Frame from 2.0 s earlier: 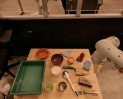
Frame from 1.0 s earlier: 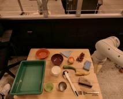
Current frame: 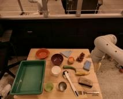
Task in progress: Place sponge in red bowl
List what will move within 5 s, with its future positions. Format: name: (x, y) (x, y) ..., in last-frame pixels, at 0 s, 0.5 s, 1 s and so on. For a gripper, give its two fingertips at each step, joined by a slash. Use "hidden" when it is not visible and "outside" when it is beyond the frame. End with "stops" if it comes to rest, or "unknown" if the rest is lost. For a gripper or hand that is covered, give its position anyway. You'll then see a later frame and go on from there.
robot's right gripper: (95, 72)/(86, 59) (95, 72)/(86, 60) (97, 72)/(86, 61) (97, 71)/(84, 63) (97, 70)/(84, 62) (96, 72)/(84, 64) (95, 73)/(83, 66) (94, 70)/(82, 65) (93, 70)/(82, 64) stops

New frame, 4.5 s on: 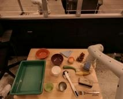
blue sponge: (87, 65) (87, 66) (87, 66) (88, 66) (87, 66) (85, 64) (83, 60) (82, 58) (81, 57) (76, 54) (72, 50)
robot's right gripper: (93, 69)/(82, 64) (93, 69)/(82, 64) (92, 69)/(82, 64) (89, 67)/(86, 66) (87, 66)/(87, 65) (85, 63)/(85, 63) (83, 60)/(83, 59) (82, 58)/(81, 57) (82, 58)/(81, 57) (79, 55)/(78, 55) (70, 49)/(70, 48)

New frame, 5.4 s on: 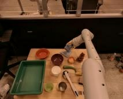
blue sponge: (68, 47) (65, 48) (64, 48) (64, 48) (57, 48) (53, 48) (49, 49) (47, 49) (46, 50) (45, 51) (43, 51)
robot's right gripper: (68, 48)/(68, 47) (65, 48)/(64, 47) (63, 48)/(63, 48) (63, 48)/(63, 47) (58, 48)/(57, 47) (53, 48)/(53, 47) (49, 48)/(49, 48) (47, 49)/(46, 48) (46, 49)/(46, 49) (44, 50)/(44, 50) (43, 50)/(43, 50)

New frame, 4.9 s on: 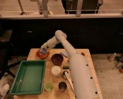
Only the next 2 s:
blue sponge: (44, 51) (43, 51) (43, 51) (43, 52) (42, 53)
robot's right gripper: (43, 50)/(43, 50) (43, 51)/(42, 50) (44, 52)/(40, 49) (47, 54)/(38, 47) (47, 54)/(38, 47)

